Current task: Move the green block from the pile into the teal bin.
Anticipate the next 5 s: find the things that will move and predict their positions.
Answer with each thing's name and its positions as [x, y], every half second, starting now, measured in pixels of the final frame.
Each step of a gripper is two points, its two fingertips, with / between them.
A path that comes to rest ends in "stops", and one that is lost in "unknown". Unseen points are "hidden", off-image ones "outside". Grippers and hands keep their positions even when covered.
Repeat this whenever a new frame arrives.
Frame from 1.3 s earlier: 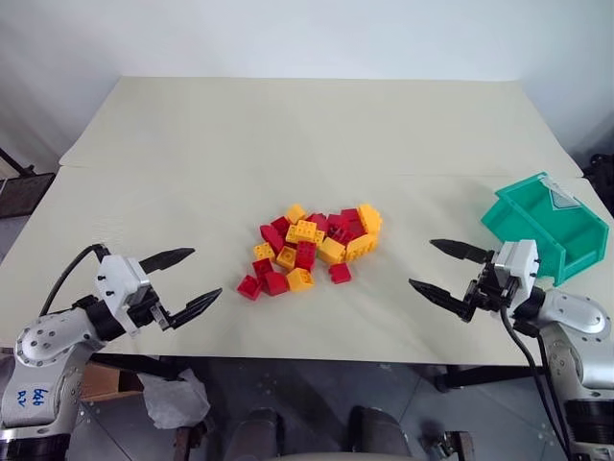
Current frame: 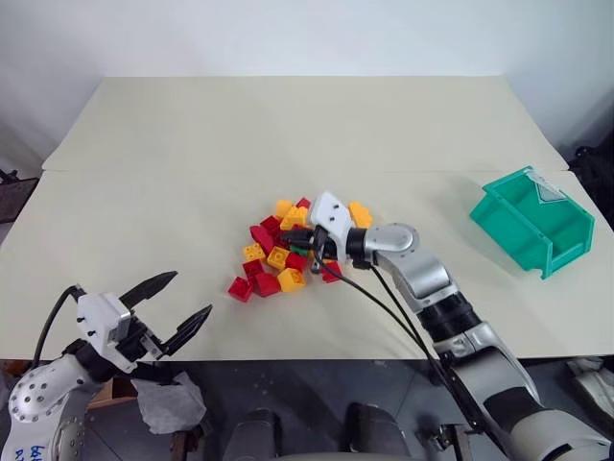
green block: [300, 246] [297, 244] [297, 244] [295, 242] [298, 241] [298, 241] [297, 240] [295, 240] [297, 221] [480, 168] hidden
red rectangular block: [299, 233] [307, 222] [308, 221] [309, 221] [313, 221] [313, 221] [311, 221] [309, 221] [308, 220] [317, 217] [318, 216]
yellow studded block: [295, 218] [298, 204] [297, 205] [298, 205] [302, 205] [302, 205] [300, 205] [297, 205] [296, 205] [304, 205] [304, 205]
red square block: [304, 206] [303, 191] [303, 189] [304, 189] [308, 189] [308, 189] [306, 189] [305, 189] [303, 189] [310, 189] [309, 189]
left gripper: [178, 272]/[212, 305] [197, 256]/[230, 292] [203, 253]/[235, 289] [204, 253]/[236, 289] [195, 257]/[228, 291] [196, 259]/[229, 295] [201, 262]/[233, 299] [204, 263]/[236, 301] [212, 256]/[243, 294] [277, 241]/[299, 286] [285, 235]/[306, 282]
right gripper: [281, 234]/[281, 238] [295, 234]/[295, 237] [322, 246]/[322, 250] [315, 267]/[315, 270] [368, 244]/[363, 264] [359, 231]/[349, 258] [328, 225]/[315, 253] [302, 222]/[286, 249] [304, 207]/[291, 228] [498, 158]/[471, 174] [550, 149]/[514, 166]

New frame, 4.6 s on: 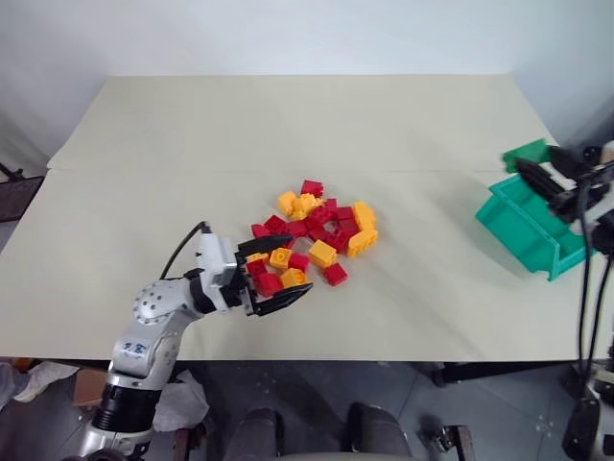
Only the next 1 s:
left gripper: [293, 237]/[313, 284] [283, 235]/[304, 281] [272, 232]/[296, 279]

